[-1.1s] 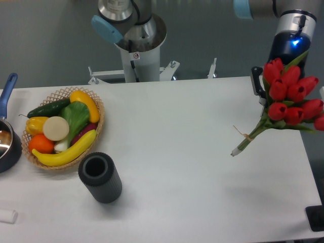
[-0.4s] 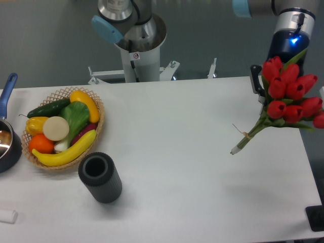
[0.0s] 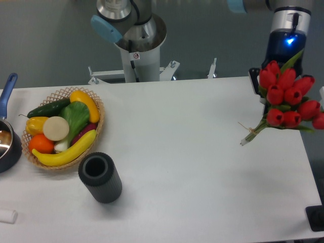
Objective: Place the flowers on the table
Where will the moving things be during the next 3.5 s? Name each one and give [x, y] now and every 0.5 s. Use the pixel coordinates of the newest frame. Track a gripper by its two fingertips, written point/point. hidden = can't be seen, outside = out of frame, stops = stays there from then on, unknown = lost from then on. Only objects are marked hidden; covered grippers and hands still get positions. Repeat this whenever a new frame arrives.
red tulip bouquet: [283, 103] [268, 122] [247, 145] [224, 168] [210, 178] [204, 182] stops
gripper: [281, 115]/[265, 113] [269, 124]/[255, 123] [252, 145]/[239, 142] [231, 164]/[220, 160] [214, 178]/[204, 173] [218, 182]/[195, 171] [229, 164]/[201, 156] [251, 137]/[220, 130]

